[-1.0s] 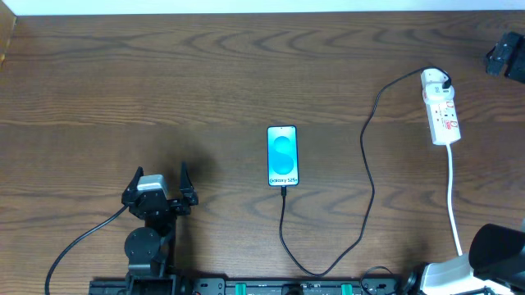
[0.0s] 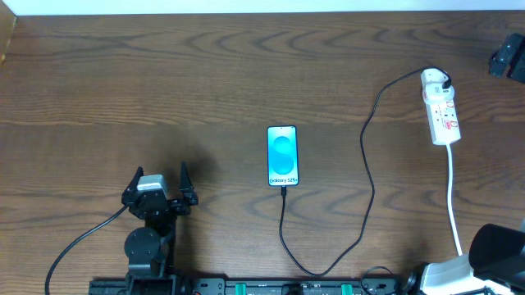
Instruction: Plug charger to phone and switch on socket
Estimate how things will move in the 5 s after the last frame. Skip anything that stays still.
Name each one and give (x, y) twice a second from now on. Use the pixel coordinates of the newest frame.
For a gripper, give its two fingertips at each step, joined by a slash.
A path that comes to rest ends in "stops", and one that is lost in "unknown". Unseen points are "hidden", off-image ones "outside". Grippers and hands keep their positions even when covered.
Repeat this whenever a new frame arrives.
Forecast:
robot's right gripper: (494, 57)/outside (449, 57)/(498, 66) (393, 99)/(436, 97) (391, 140)/(437, 135) (385, 165)/(429, 160) (389, 165)/(434, 161) (397, 163)/(442, 163) stops

